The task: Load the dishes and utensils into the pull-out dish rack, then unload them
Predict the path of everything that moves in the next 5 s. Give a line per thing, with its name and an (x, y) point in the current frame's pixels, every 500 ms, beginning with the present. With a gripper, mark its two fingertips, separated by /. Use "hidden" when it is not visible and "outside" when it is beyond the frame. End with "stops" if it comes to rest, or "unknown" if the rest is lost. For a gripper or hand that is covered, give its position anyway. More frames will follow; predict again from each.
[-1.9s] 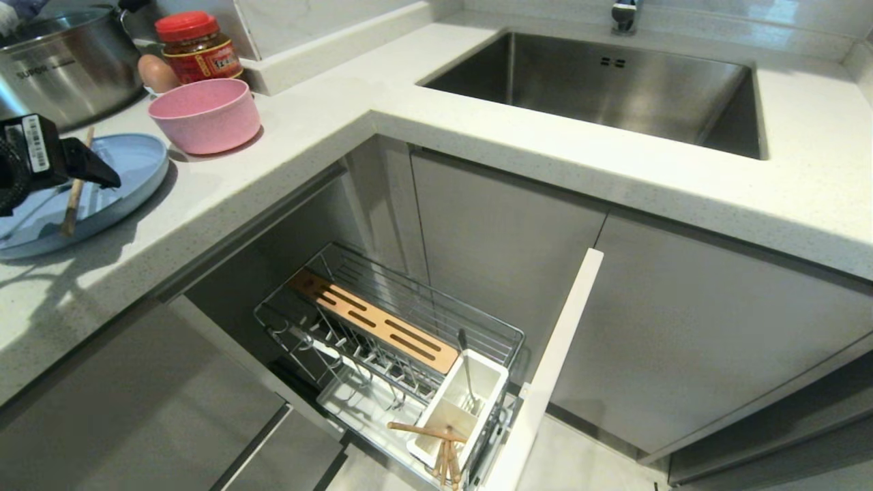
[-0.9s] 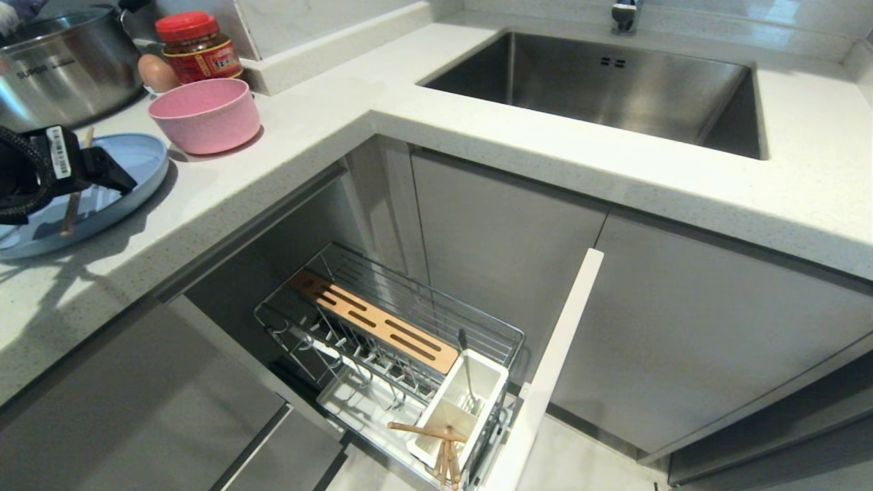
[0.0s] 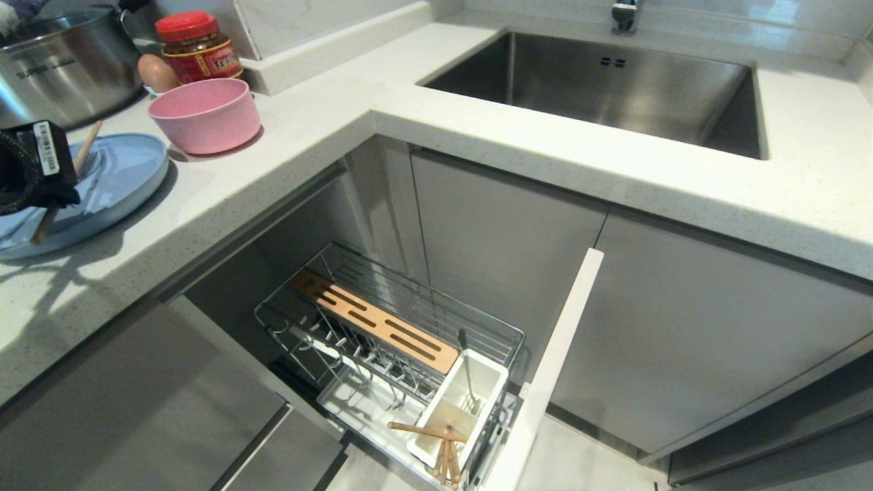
wooden chopstick: (68, 183) (41, 166) hidden (129, 102) (239, 263) (302, 364) (328, 401) (342, 418) (356, 431) (382, 440) (399, 438)
robot's left gripper: (59, 197)/(64, 196) (26, 179)/(32, 178) outside (145, 111)/(148, 108) (267, 285)/(271, 285) (303, 376)/(307, 377) (324, 412)/(328, 414) (336, 421)/(339, 425) (347, 436)/(350, 440) (367, 454)/(369, 458) (372, 451)/(374, 455)

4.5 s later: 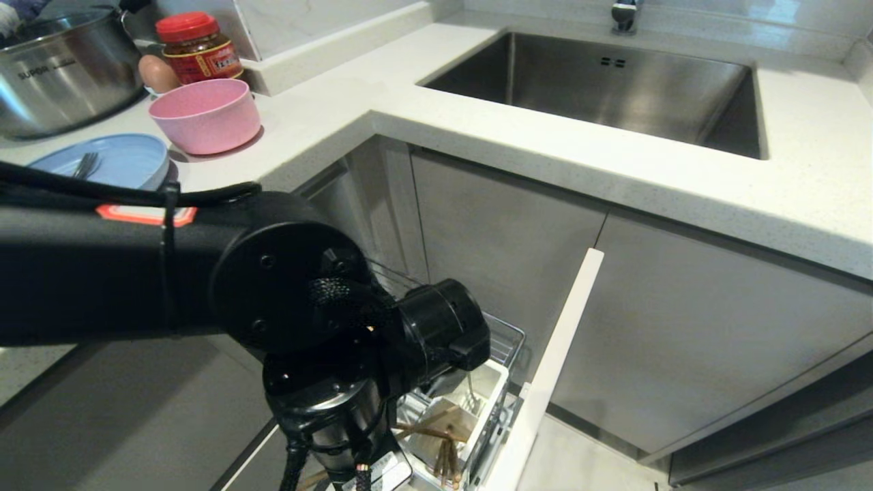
wooden chopstick: (381, 441) (398, 438) (390, 426) (381, 430) (386, 442) (400, 450) (414, 452) (419, 449) (424, 446) (425, 440) (424, 437)
robot's left gripper: (366, 453)/(368, 457) (372, 451)/(374, 455) (372, 439)/(374, 443) (366, 437)/(369, 441) (355, 455)/(357, 459) (371, 465)/(373, 469) (398, 460)/(400, 464) (406, 459)/(408, 462) (412, 457)/(414, 461) (407, 446)/(421, 471) (397, 427)/(430, 486)

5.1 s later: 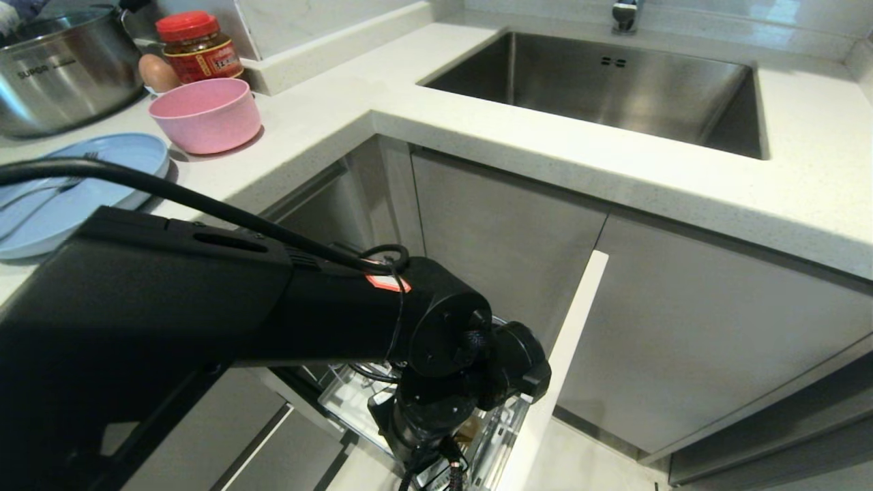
robot's left gripper: (395, 425)/(430, 487) (381, 410)/(425, 485) (350, 386)/(391, 443) (326, 355)/(327, 356) (307, 222)/(308, 223) (135, 56)/(137, 56) outside outside outside outside outside/(8, 196)

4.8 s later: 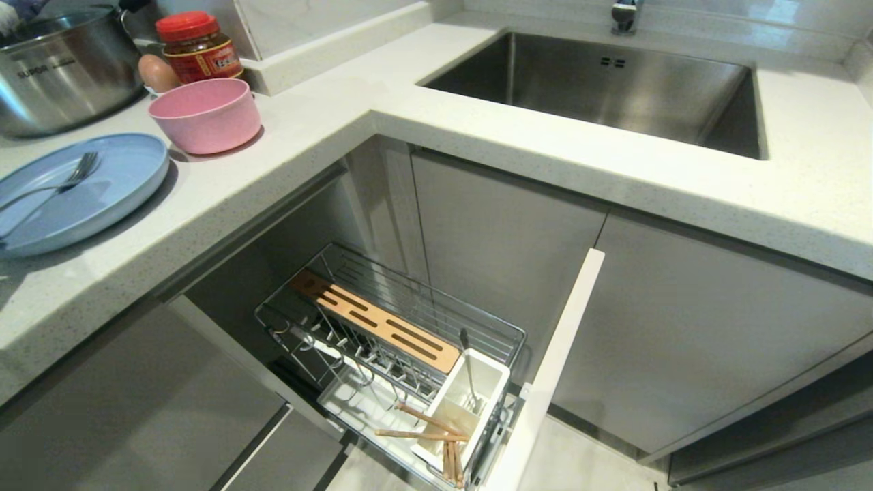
metal fork: (48, 187) (48, 187) (48, 187) (48, 187) (48, 187) (44, 192) (40, 182) (38, 155) (123, 140) (275, 247) (374, 348)
robot's left gripper: outside outside/(33, 199) outside/(65, 206) outside/(86, 211) outside/(89, 213) (8, 218)/(69, 219) (36, 220)/(39, 220) (33, 181)/(35, 181) (138, 116)/(140, 115) (315, 238)/(317, 237) (392, 357)/(394, 357)

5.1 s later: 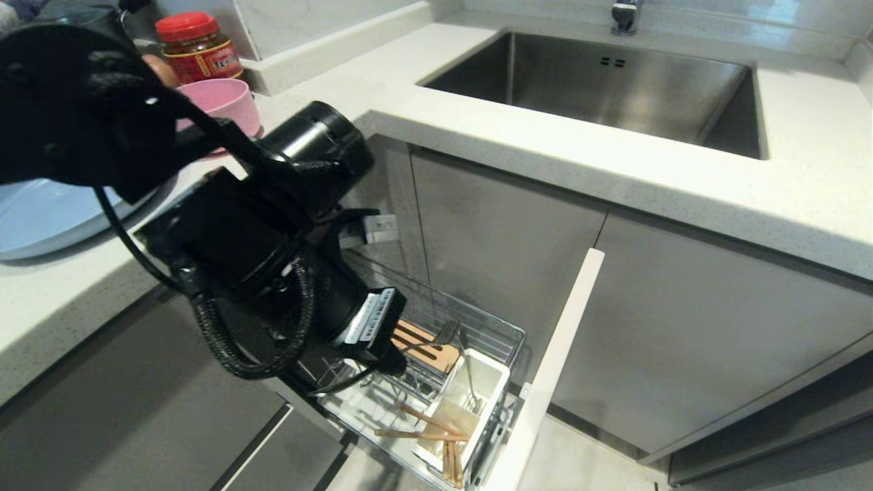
metal fork: (385, 360) (426, 378) (434, 384) (441, 389) (447, 394) (451, 399) (452, 401) (459, 397) (467, 393) (473, 390) (473, 390)
robot's left gripper: (399, 365)/(401, 365) (437, 384)/(440, 384) (442, 404)/(444, 404) (455, 404)/(457, 404) (462, 398)/(464, 398) (463, 399)/(465, 399) (463, 400)/(465, 400) (457, 395)/(472, 396) (440, 387)/(490, 389) (424, 358)/(488, 356) (428, 310)/(429, 310)

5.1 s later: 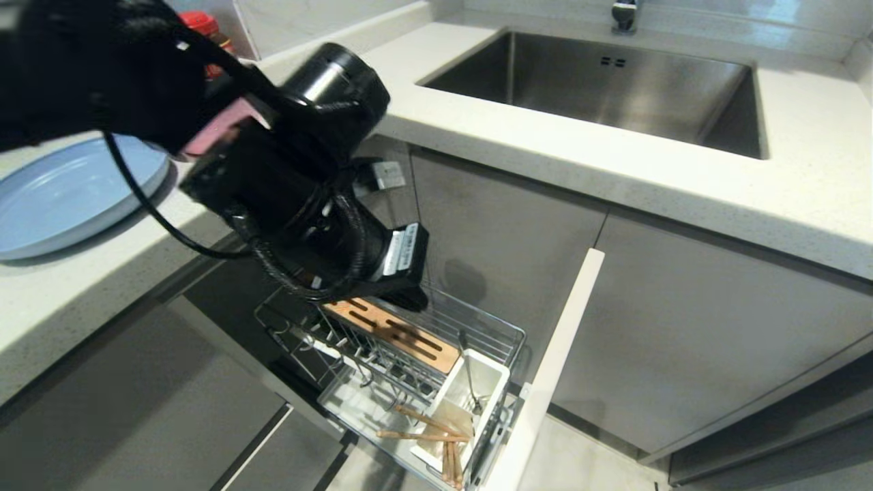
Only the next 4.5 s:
robot's left gripper: (423, 303)/(425, 303) (344, 205)/(346, 204) (255, 100)/(256, 99) (203, 51)/(204, 51) (188, 65)/(228, 53) (196, 74)/(263, 57) (207, 98)/(282, 85) (210, 103)/(288, 90) (227, 96)/(265, 90) (231, 74)/(234, 73)

